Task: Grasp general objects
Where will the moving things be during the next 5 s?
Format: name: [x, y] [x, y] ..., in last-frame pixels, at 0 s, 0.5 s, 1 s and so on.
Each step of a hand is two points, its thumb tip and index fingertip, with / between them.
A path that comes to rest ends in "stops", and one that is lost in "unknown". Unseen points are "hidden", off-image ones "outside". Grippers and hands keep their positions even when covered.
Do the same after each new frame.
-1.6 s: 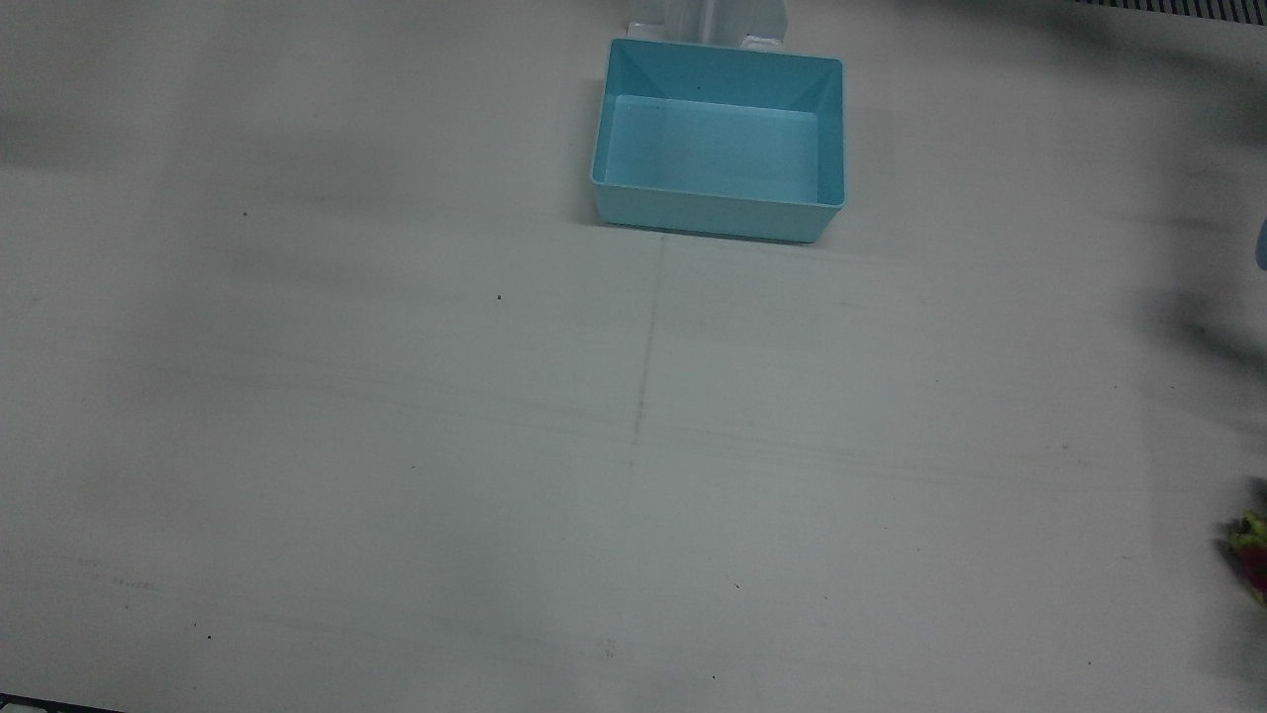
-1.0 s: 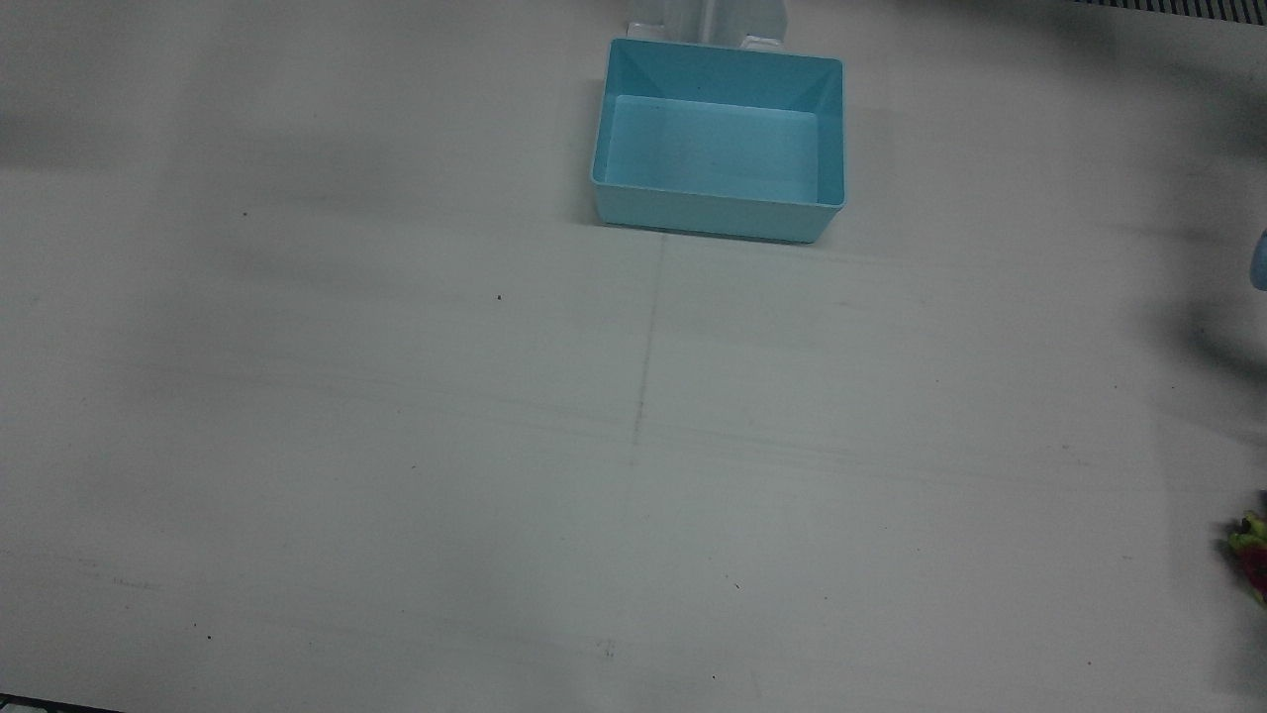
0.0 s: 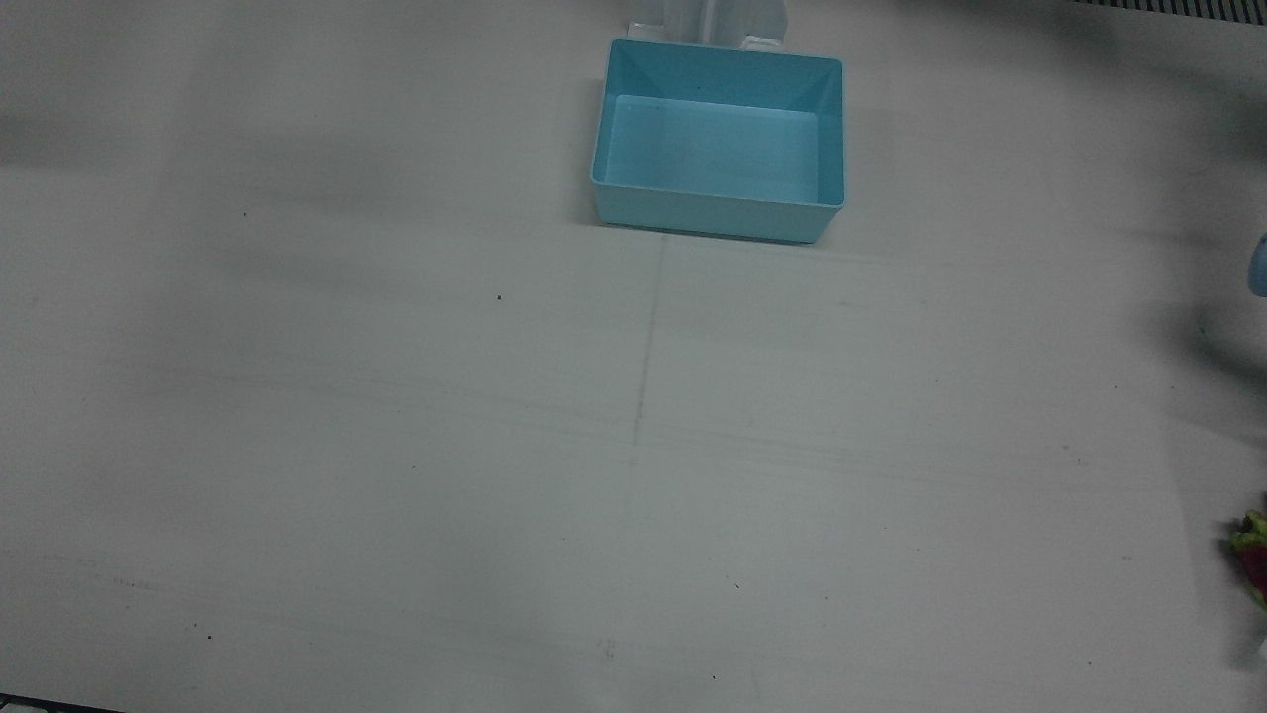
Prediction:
dragon fruit: [1263, 566] [1264, 569] [1265, 570] hidden hidden hidden hidden hidden [1247, 277] [1115, 206] [969, 126]
five-fingered robot hand: outside outside outside outside outside outside outside outside [1255, 246]/[1198, 240] [1131, 172]/[1081, 155] [995, 92]/[951, 61]

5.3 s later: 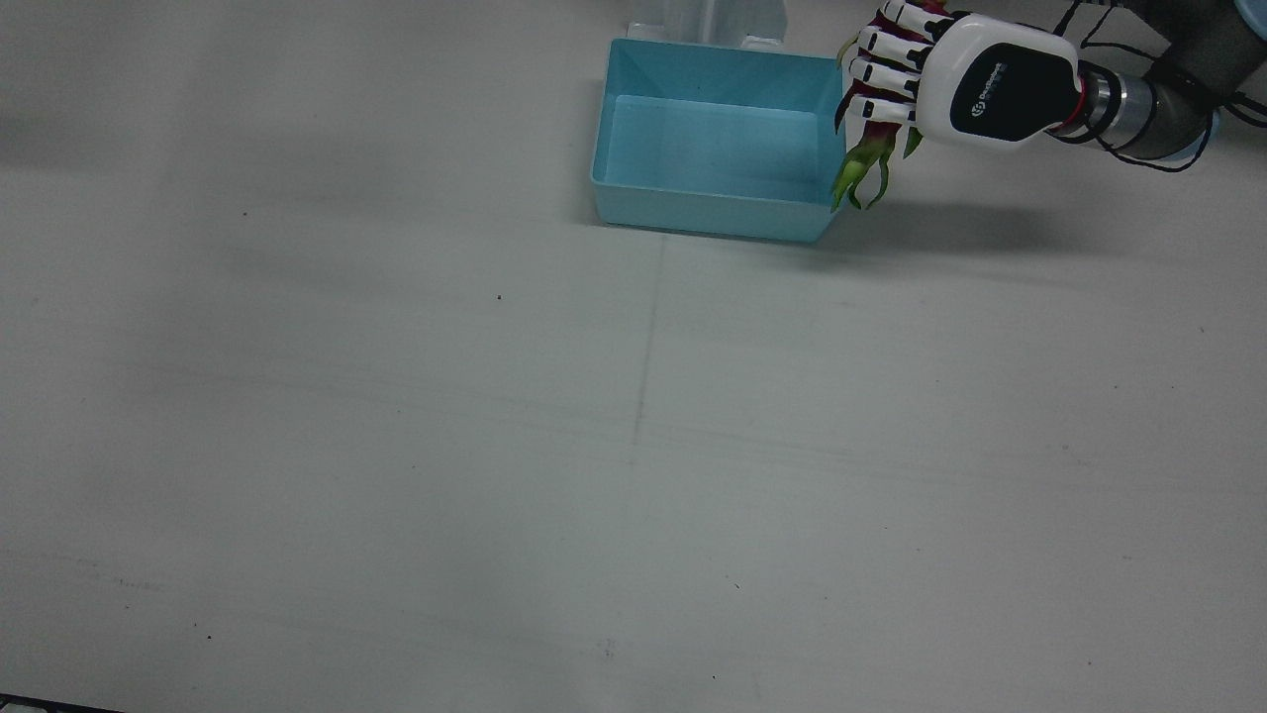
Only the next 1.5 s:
dragon fruit: [889, 83] [847, 56] [815, 48] [792, 56]
five-fingered robot hand: [921, 48]/[881, 10] [876, 26]/[835, 3] [846, 15]/[795, 0] [829, 12]/[759, 0]

